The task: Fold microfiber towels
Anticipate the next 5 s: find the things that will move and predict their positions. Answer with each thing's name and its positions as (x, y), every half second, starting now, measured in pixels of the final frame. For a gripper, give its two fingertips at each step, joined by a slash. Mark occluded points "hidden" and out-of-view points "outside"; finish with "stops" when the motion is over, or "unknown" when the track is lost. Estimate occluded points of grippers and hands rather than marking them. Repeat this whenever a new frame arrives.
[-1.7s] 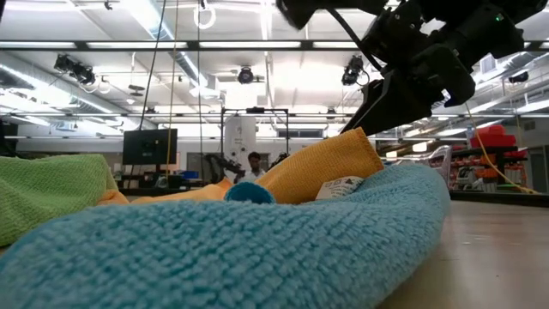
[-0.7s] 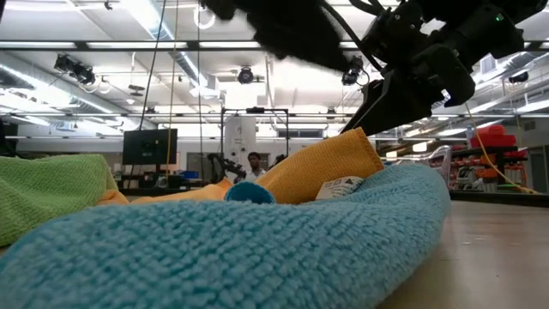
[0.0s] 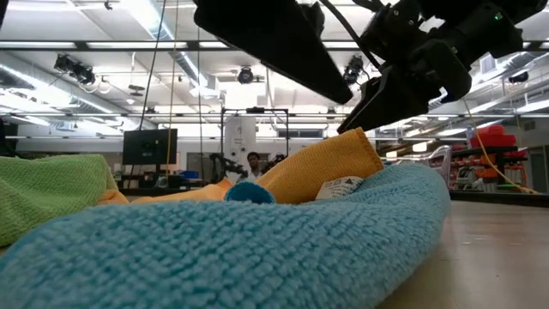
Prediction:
robot's left gripper: (348, 98)/(338, 86) (371, 105)/(366, 106) (368, 114)/(371, 105) (369, 99)/(373, 90) (372, 76)/(370, 53) (375, 56)/(377, 27) (387, 45)/(390, 16) (394, 81)/(401, 70) (386, 87)/(392, 79) (369, 105)/(381, 105) (342, 137)/(352, 142)
robot's right gripper: (348, 132)/(340, 133) (361, 154)/(352, 147) (342, 147)/(337, 136) (345, 159)/(337, 153) (336, 145)/(327, 143) (338, 138)/(328, 137) (336, 134)/(327, 135) (339, 138)/(329, 138) (350, 138)/(339, 138) (357, 126)/(344, 126) (376, 131)/(355, 134)

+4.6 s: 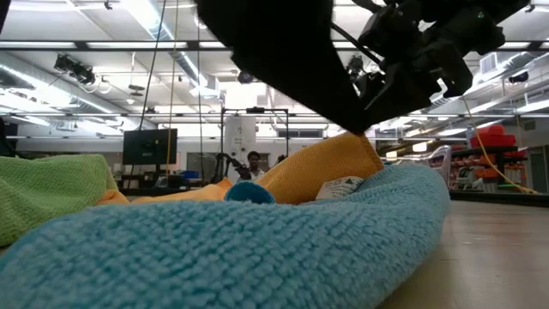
orange microfiber towel: (287, 179) (287, 179) (285, 174) (282, 169) (274, 171) (263, 177) (255, 180) (254, 181) (260, 171) (271, 158) (272, 167)
blue microfiber towel: (236, 251) (236, 251) (235, 251) (234, 251) (244, 252) (260, 254) (270, 255) stops
robot's left gripper: (355, 127)/(367, 131) (335, 142)/(342, 148) (331, 156)/(339, 163) (325, 156)/(325, 156) (267, 142)/(268, 143) (207, 159)/(207, 160) (200, 160)/(200, 162) (200, 161)/(200, 162) (214, 157)/(213, 158) (198, 155)/(197, 156) (209, 156)/(209, 156)
robot's right gripper: (357, 125)/(344, 126) (381, 131)/(358, 134) (380, 127)/(357, 129) (384, 131)/(361, 133) (398, 141)/(374, 144) (386, 183)/(365, 178) (360, 191)/(337, 177) (336, 199)/(328, 190) (363, 165)/(361, 166) (362, 131)/(361, 132) (379, 180)/(378, 180)

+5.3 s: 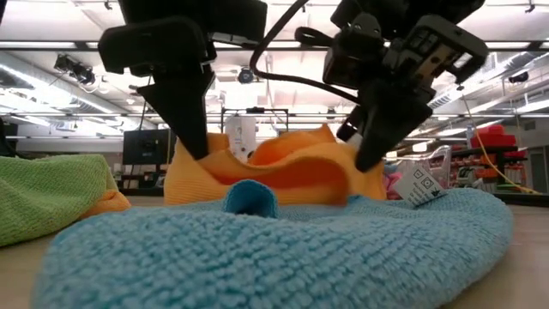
orange microfiber towel: (273, 172) (279, 176) (268, 173) (273, 178) (273, 178) (272, 183) (272, 183) (272, 183) (268, 192) stops
robot's left gripper: (204, 156)/(203, 158) (185, 182)/(183, 191) (177, 148)/(170, 158) (172, 135)/(165, 144) (205, 175)/(200, 186) (203, 197)/(199, 208) (202, 197)/(199, 207) (202, 198)/(200, 206) (200, 200)/(198, 208) (201, 200)/(199, 208) (197, 160)/(191, 168)
robot's right gripper: (362, 166)/(361, 167) (351, 166)/(350, 168) (344, 168)/(343, 169) (344, 170)/(344, 171) (345, 170)/(345, 171) (354, 164)/(349, 172) (371, 125)/(340, 133) (378, 164)/(341, 168) (321, 184)/(310, 179) (301, 174)/(302, 165) (320, 153)/(312, 149)

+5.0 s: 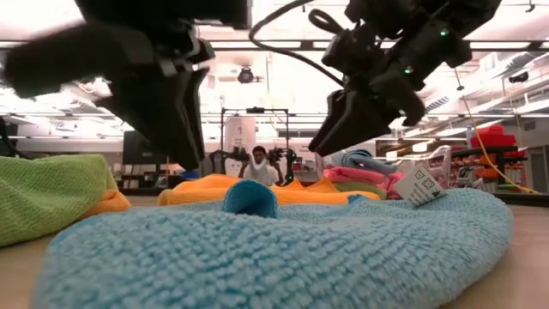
orange microfiber towel: (266, 192) (264, 192) (263, 192) (262, 191) (250, 177) (249, 177) (258, 177) (293, 183) (317, 178) (339, 167) (343, 162)
blue microfiber towel: (270, 255) (270, 255) (270, 255) (270, 255) (269, 255) (267, 257) (282, 256) (335, 252) (348, 251) (352, 251) (353, 251)
robot's left gripper: (197, 160)/(191, 168) (216, 177)/(206, 200) (214, 203)/(207, 227) (206, 208)/(206, 210) (216, 160)/(216, 161) (214, 160)/(215, 161) (220, 158)/(221, 160) (232, 104)/(233, 104) (260, 170)/(262, 173) (277, 193)/(279, 195) (272, 196)/(272, 197)
robot's right gripper: (320, 153)/(312, 149) (330, 159)/(319, 155) (338, 141)/(318, 135) (351, 143)/(324, 135) (331, 179)/(307, 158) (296, 216)/(282, 181) (297, 207)/(293, 198) (334, 203)/(332, 201) (368, 199)/(365, 197) (402, 165)/(398, 164) (374, 156)/(371, 155)

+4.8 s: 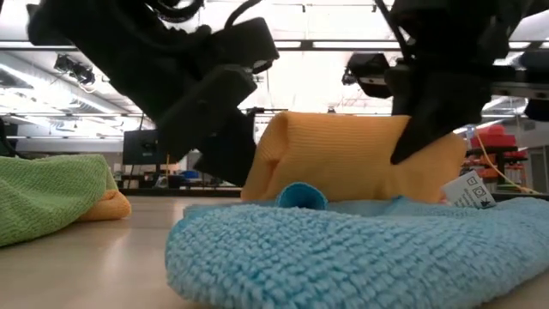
orange microfiber towel: (352, 160) (342, 163) (336, 164) (329, 155) (327, 155) (321, 163) (311, 174) (306, 178) (314, 185) (309, 188) (304, 189)
robot's left gripper: (278, 196)/(279, 197) (271, 179)/(271, 180) (266, 212)/(266, 213) (246, 147)/(246, 148) (244, 194)/(244, 196) (243, 193)/(243, 196) (222, 136)/(221, 138) (259, 122)/(259, 125) (270, 169)/(270, 170) (247, 190)/(247, 190) (241, 193)/(241, 195)
robot's right gripper: (391, 158)/(387, 157) (375, 162)/(372, 161) (363, 153)/(360, 153) (370, 141)/(366, 142) (351, 141)/(348, 142) (334, 168)/(332, 169) (324, 193)/(322, 194) (319, 196)/(318, 197) (328, 192)/(316, 199) (318, 183)/(313, 188) (323, 138)/(313, 144)

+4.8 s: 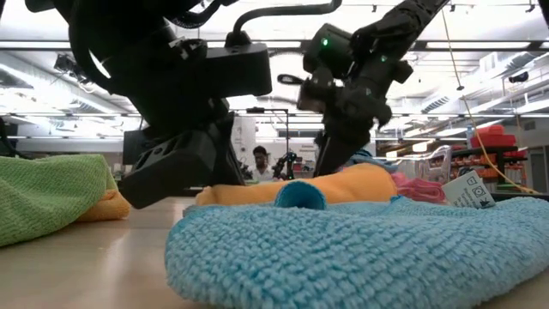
orange microfiber towel: (305, 189) (303, 189) (296, 190) (290, 191) (288, 191) (290, 191) (290, 191) (290, 191) (286, 191) (282, 190) (282, 189)
blue microfiber towel: (353, 251) (353, 251) (353, 251) (353, 251) (353, 251) (353, 252) (352, 252) (350, 252) (353, 245) (357, 239) (359, 238)
robot's left gripper: (241, 193)/(241, 196) (239, 193)/(239, 196) (230, 188)/(230, 189) (224, 190)/(224, 190) (229, 198)/(229, 199) (231, 204)/(232, 206) (230, 204)/(231, 207) (233, 204)/(233, 206) (234, 205)/(235, 206) (235, 205)/(235, 205) (227, 174)/(228, 176)
robot's right gripper: (319, 177)/(314, 180) (326, 134)/(306, 135) (324, 169)/(293, 154) (322, 176)/(291, 149) (322, 182)/(293, 151) (336, 203)/(305, 172) (339, 204)/(308, 172) (314, 218)/(284, 181) (305, 217)/(282, 179) (302, 213)/(285, 189) (302, 206)/(298, 200)

